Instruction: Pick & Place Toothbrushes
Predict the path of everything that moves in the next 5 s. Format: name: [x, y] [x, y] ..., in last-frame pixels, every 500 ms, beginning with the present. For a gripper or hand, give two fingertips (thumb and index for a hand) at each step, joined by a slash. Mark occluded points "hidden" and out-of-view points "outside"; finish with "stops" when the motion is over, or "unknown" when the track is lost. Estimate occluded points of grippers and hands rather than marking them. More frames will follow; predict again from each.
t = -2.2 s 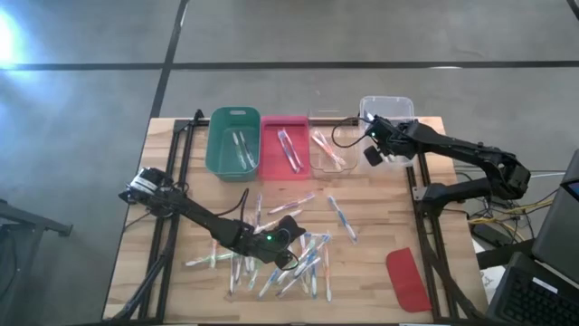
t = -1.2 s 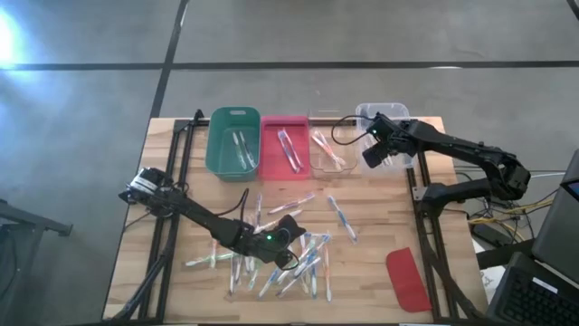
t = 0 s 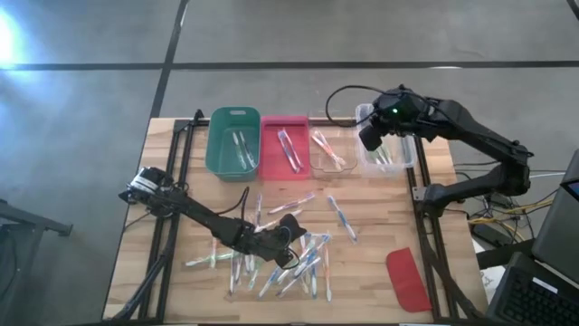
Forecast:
robot's left gripper: [306, 230]/[304, 232] [306, 230]/[304, 232] [305, 230]/[304, 233] [291, 227]/[291, 231] [277, 228]/[277, 232] [243, 222]/[244, 224] [216, 207]/[219, 210] [209, 204]/[217, 211] [213, 219]/[221, 224] [211, 225]/[218, 230] [214, 227]/[221, 232]
robot's right gripper: [370, 120]/[371, 118] [360, 133]/[361, 131] [349, 160]/[350, 159] [346, 186]/[346, 186] stops

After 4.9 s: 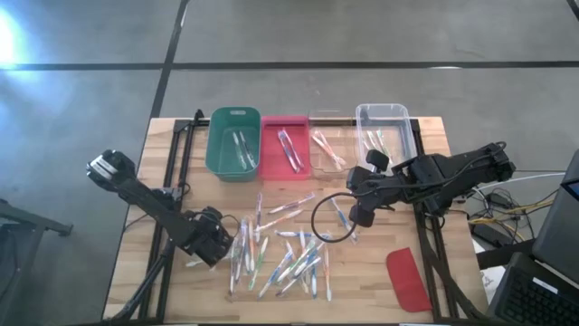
orange wrapped toothbrush: [214, 246] [214, 246] hidden [233, 221] [251, 209] [271, 212] [291, 215] [297, 214] [301, 211] [311, 215] [318, 218]
robot's left gripper: [213, 227]/[221, 232] [216, 230]/[219, 231] [222, 231]/[225, 233] [241, 209]/[243, 213] [263, 197]/[264, 201] [293, 208]/[293, 210] [302, 217]/[302, 220] [304, 217]/[303, 220] [304, 212]/[304, 215] [316, 216]/[316, 220] [320, 217]/[320, 221]
robot's right gripper: [348, 187]/[348, 187] [348, 187]/[348, 187] [348, 187]/[348, 187] [348, 182]/[348, 181] [335, 188]/[335, 188] [323, 219]/[323, 219] [317, 224]/[317, 224] [315, 229]/[316, 222] [307, 226]/[310, 214] [304, 224]/[305, 213] [305, 220]/[305, 218]

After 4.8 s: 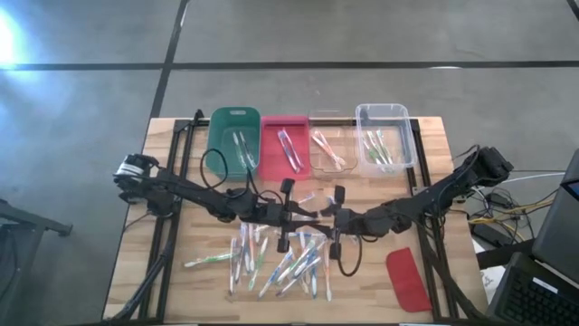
orange wrapped toothbrush: [318, 217] [319, 219] [321, 205] [323, 181] [326, 158] [328, 148] [330, 147] stops
robot's left gripper: [320, 217]/[320, 221] [320, 218]/[320, 222] [309, 211]/[307, 220] [283, 201]/[282, 210] [273, 200]/[272, 208] stops
robot's right gripper: [304, 222]/[305, 216] [305, 220]/[305, 219] [308, 211]/[308, 210] [319, 163]/[319, 162] [328, 126]/[329, 125] [324, 132]/[325, 132] [326, 137]/[326, 137] [325, 141]/[326, 140] stops

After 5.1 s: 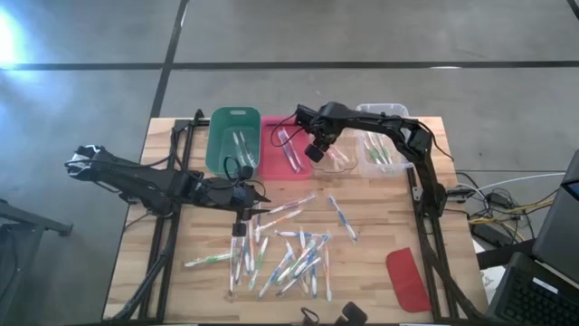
robot's left gripper: [270, 201]/[270, 210] [270, 201]/[270, 209] [270, 201]/[270, 210] [270, 201]/[270, 210] [270, 201]/[270, 210] [270, 201]/[270, 209] [270, 201]/[270, 209] [270, 201]/[270, 210] [270, 201]/[270, 210] [272, 201]/[272, 210] [279, 187]/[282, 194]
robot's right gripper: [324, 146]/[327, 141] [325, 136]/[331, 130] [322, 146]/[325, 141] [329, 182]/[330, 180] [344, 200]/[345, 198] [353, 209]/[357, 203] [353, 221]/[360, 214] [343, 216]/[349, 209] [340, 220]/[344, 215] [341, 219]/[342, 218] [352, 212]/[352, 211]

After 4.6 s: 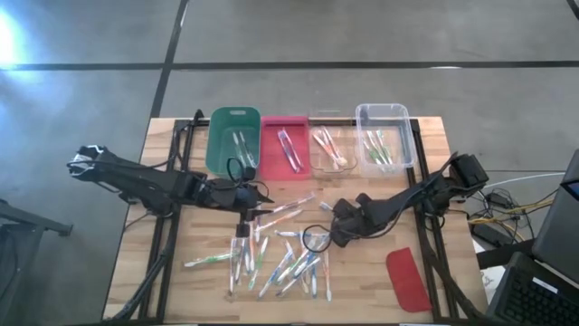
blue wrapped toothbrush: [342, 218] [342, 213] [341, 208] [335, 212] [333, 214] [331, 217] [326, 220] [324, 221] [323, 220] [314, 221] [302, 200]
robot's left gripper: [274, 201]/[274, 209] [283, 185]/[286, 193] [288, 191]/[288, 199] [297, 209]/[296, 213] [311, 209]/[308, 212] [317, 210]/[311, 215] [318, 207]/[312, 212] [312, 203]/[310, 205] [312, 203]/[310, 204] [307, 204]/[306, 206] [288, 193]/[286, 195]
robot's right gripper: [342, 219]/[342, 218] [351, 211]/[351, 211] [344, 208]/[344, 208] [336, 216]/[336, 215] [335, 217]/[335, 217] [331, 220]/[331, 220] [323, 223]/[323, 222] [322, 223]/[322, 223] [322, 223]/[322, 222] [323, 227]/[325, 221] [344, 213]/[349, 206]

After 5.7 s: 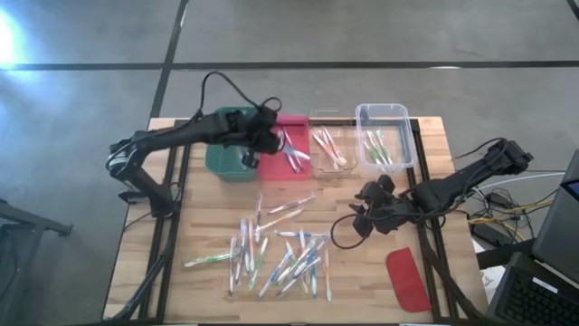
hand on the left: outside outside [258, 319]/[244, 316] [261, 315]/[248, 310] [263, 312]/[250, 307] [256, 316]/[238, 313] [249, 321]/[226, 320] outside outside outside outside
robot's left gripper: [271, 138]/[270, 141] [275, 135]/[273, 137] [274, 129]/[272, 131] [280, 133]/[278, 135] [279, 139]/[277, 141] [285, 134]/[280, 138] [276, 130]/[271, 137] [265, 117]/[266, 126] [261, 121]/[262, 129] [258, 135]/[259, 142] [254, 145]/[254, 152]
robot's right gripper: [350, 205]/[355, 197] [358, 197]/[362, 191] [361, 186]/[363, 183] [362, 177]/[364, 174] [361, 176]/[365, 171] [361, 177]/[365, 171] [362, 179]/[365, 174] [366, 158]/[367, 157] [394, 119]/[396, 118] [380, 116]/[380, 116] [359, 128]/[359, 128]

